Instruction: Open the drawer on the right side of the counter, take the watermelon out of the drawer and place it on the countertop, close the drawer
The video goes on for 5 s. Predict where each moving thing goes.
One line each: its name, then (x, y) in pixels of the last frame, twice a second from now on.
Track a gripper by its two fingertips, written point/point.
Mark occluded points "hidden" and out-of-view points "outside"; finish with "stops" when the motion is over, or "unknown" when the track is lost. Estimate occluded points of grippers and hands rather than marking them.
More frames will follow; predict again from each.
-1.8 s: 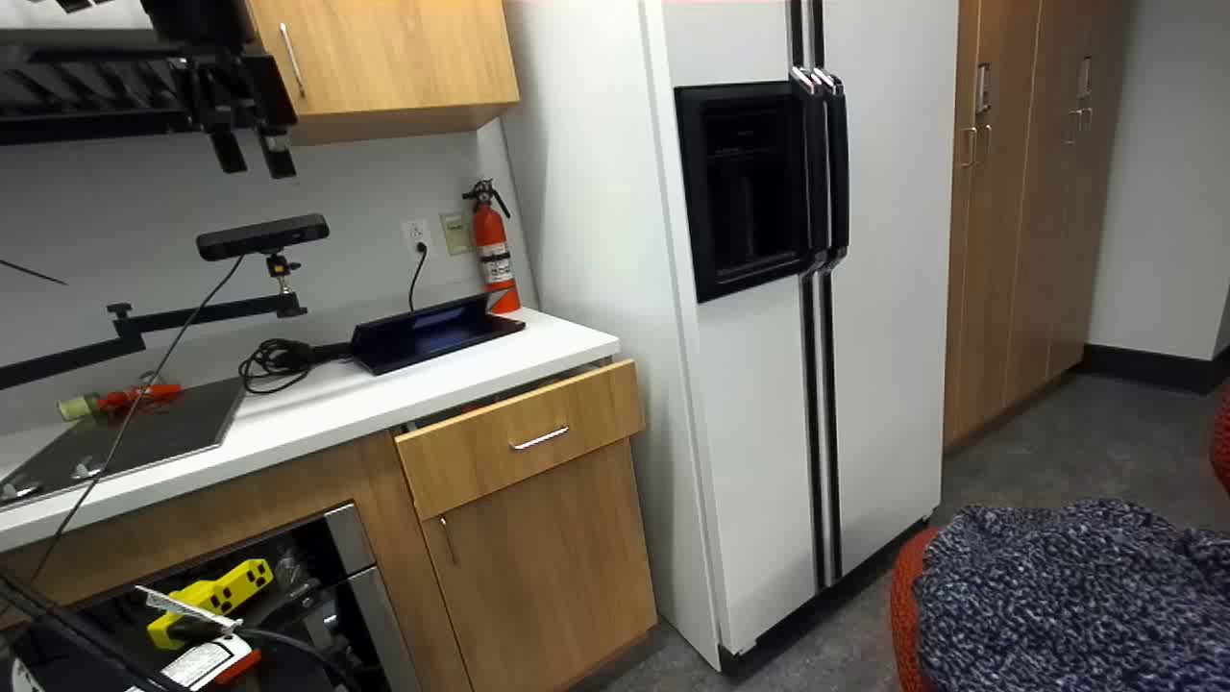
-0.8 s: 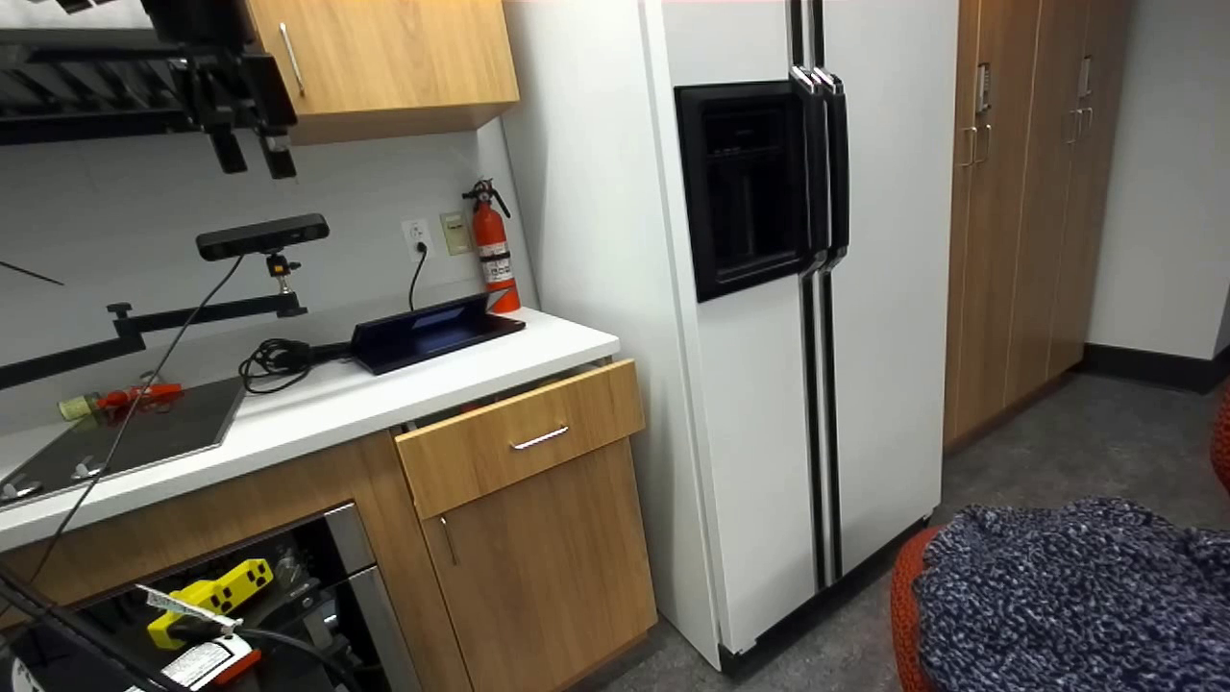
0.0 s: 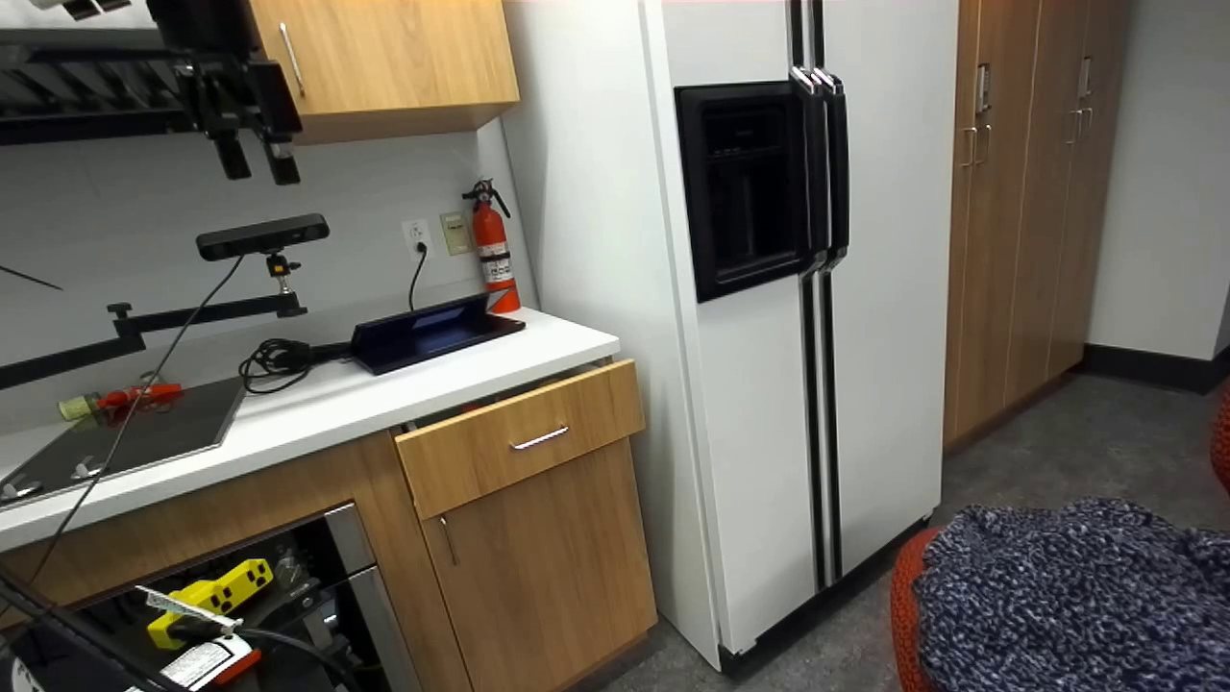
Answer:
gripper: (290, 180)/(246, 175) (340, 229)/(293, 227) (464, 293)/(412, 294) (504, 336)/(453, 332) (514, 348)/(459, 343) (570, 371)/(513, 362) (569, 370)/(517, 357) (560, 369)/(511, 354) (561, 370)/(513, 355) (549, 381)/(525, 374) (544, 376)/(538, 375)

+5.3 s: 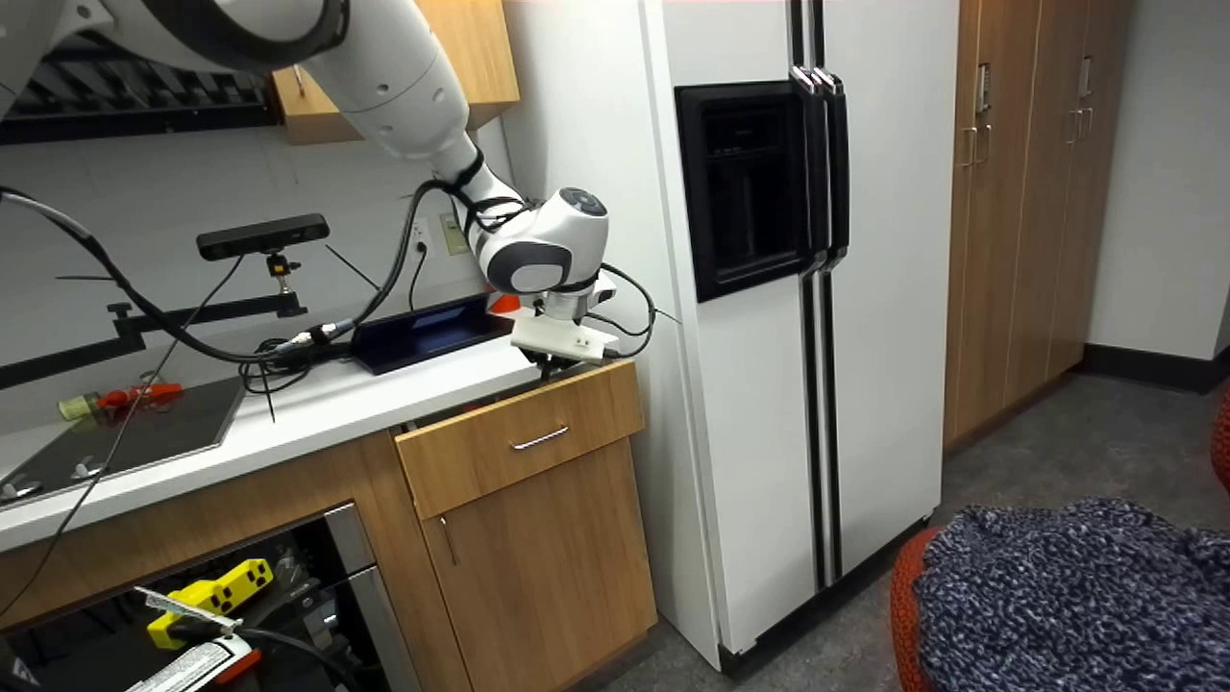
wooden drawer with metal handle: (521, 436) (521, 436) (522, 437) (530, 445) (546, 461) (558, 473) stops
toy watermelon slice: hidden hidden hidden (508, 411) (524, 428) (536, 440) stops
red toy fruit: hidden hidden hidden (478, 422) (494, 438) (504, 449) stops
gripper: (545, 378)/(545, 378) (543, 380)/(542, 380) (543, 386)/(543, 386) (553, 395)/(553, 395) (547, 427)/(547, 427) (525, 438)/(524, 438) (513, 428)/(513, 427) (531, 396)/(531, 396) (541, 376)/(519, 376) (553, 385)/(505, 378) (565, 411)/(516, 402)

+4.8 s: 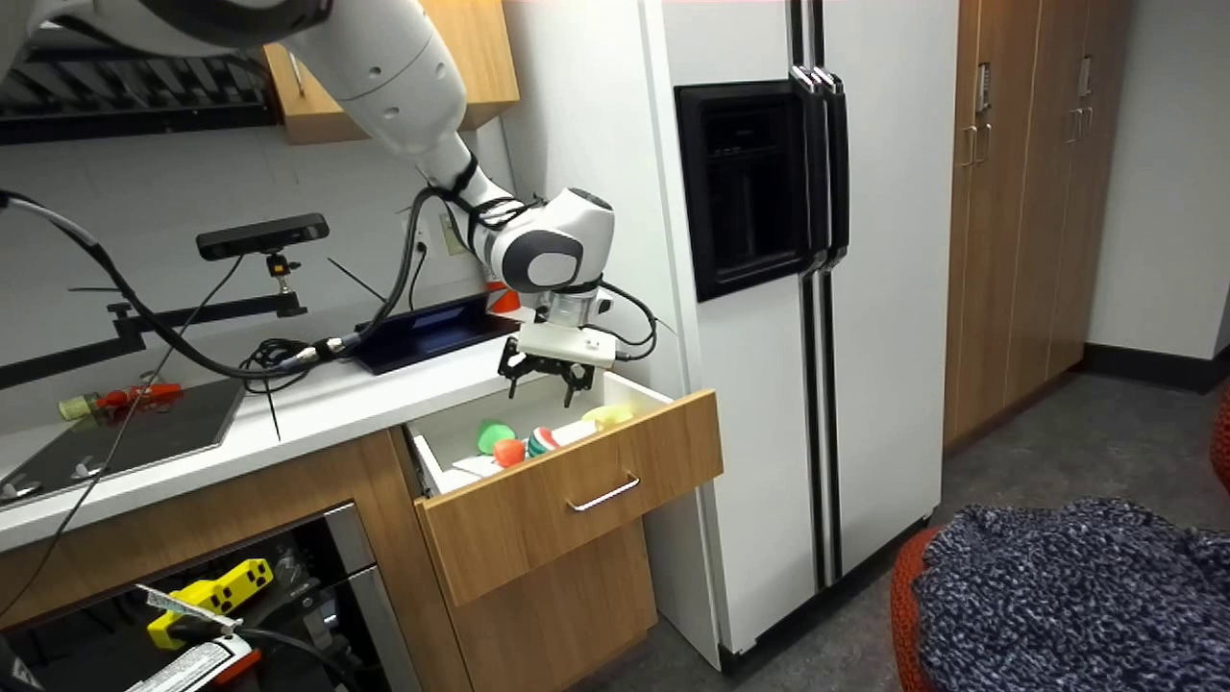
toy watermelon slice: (542, 444) (542, 444) (542, 444) (542, 444) (542, 444) (542, 444) (550, 442) (559, 435) (557, 409) (547, 378) (531, 340)
gripper: (564, 404)/(514, 396) (567, 411)/(517, 402) (571, 425)/(520, 417) (570, 439)/(519, 434) (574, 439)/(525, 442) (579, 444)/(532, 449) (577, 450)/(553, 454) (571, 442)/(566, 443) (566, 414)/(561, 415) (556, 378)/(551, 379) (539, 335)/(534, 337)

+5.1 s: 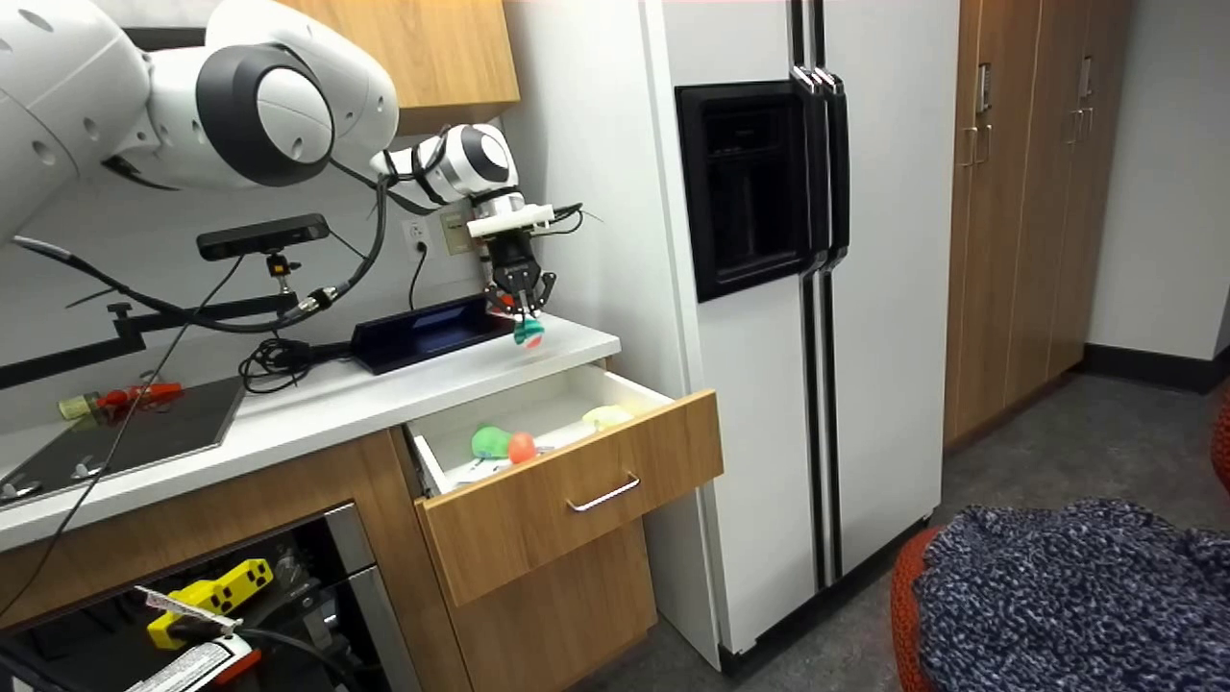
toy watermelon slice: (529, 334) (537, 330) (550, 342) stops
gripper: (538, 331)/(532, 332) (546, 328)/(542, 330) (558, 341)/(553, 343) (558, 339)/(554, 341) (568, 330)/(542, 341) (573, 322)/(532, 338) (569, 315)/(526, 331) (553, 309)/(507, 324) (535, 317)/(484, 332) (531, 309)/(477, 333) (521, 310)/(466, 336)

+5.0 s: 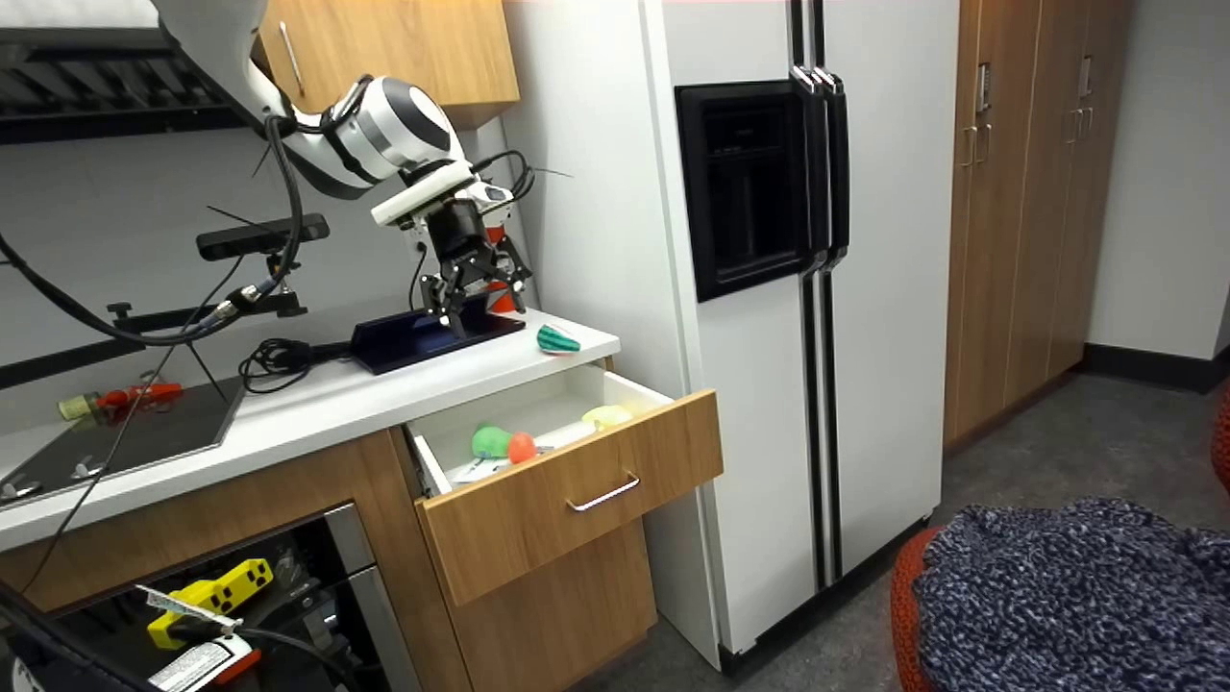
gripper: (521, 310)/(466, 336) (548, 345)/(499, 366) (572, 354)/(527, 374) (569, 345)/(526, 366) (570, 346)/(527, 367) (589, 364)/(545, 386) (606, 377)/(564, 397) (604, 380)/(577, 395) (596, 383)/(576, 395) (577, 390)/(559, 391) (578, 392)/(562, 392)

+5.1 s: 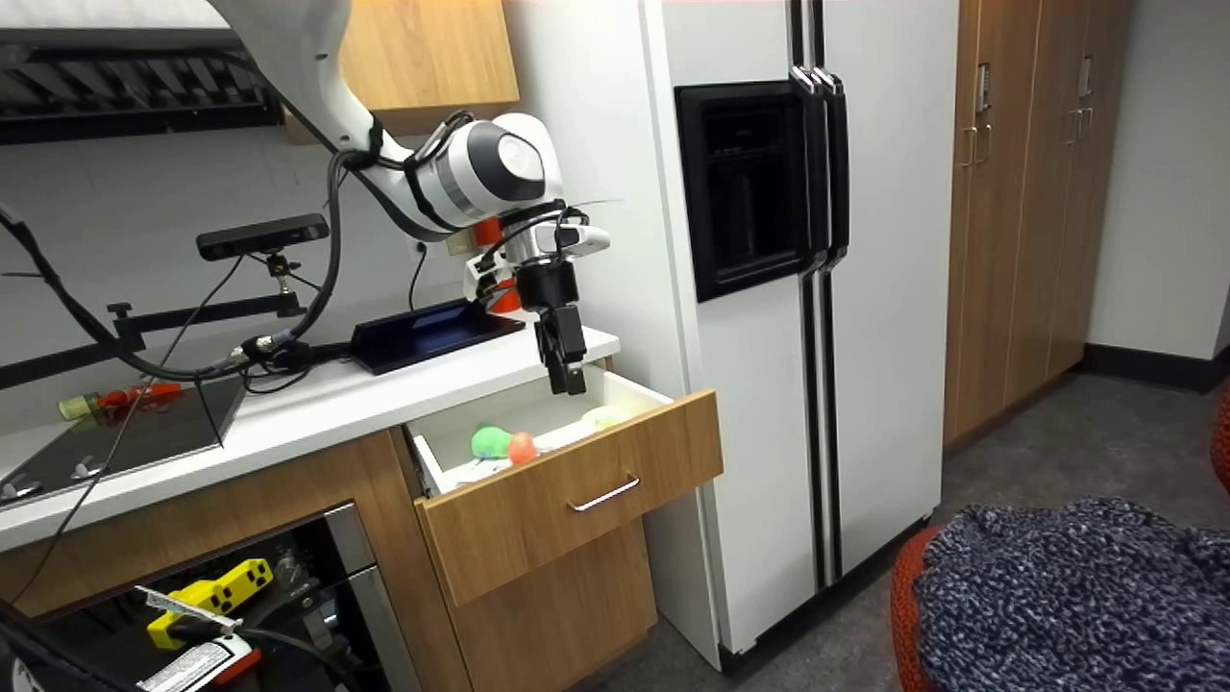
gripper: (578, 392)/(562, 392) (577, 396)/(563, 395) (570, 400)/(563, 401) (567, 404)/(563, 405) (566, 412)/(565, 412) (564, 412)/(564, 412) (561, 412)/(561, 412) (561, 412)/(561, 412) (616, 407)/(618, 409) (659, 459)/(662, 456) (659, 459)/(659, 459)

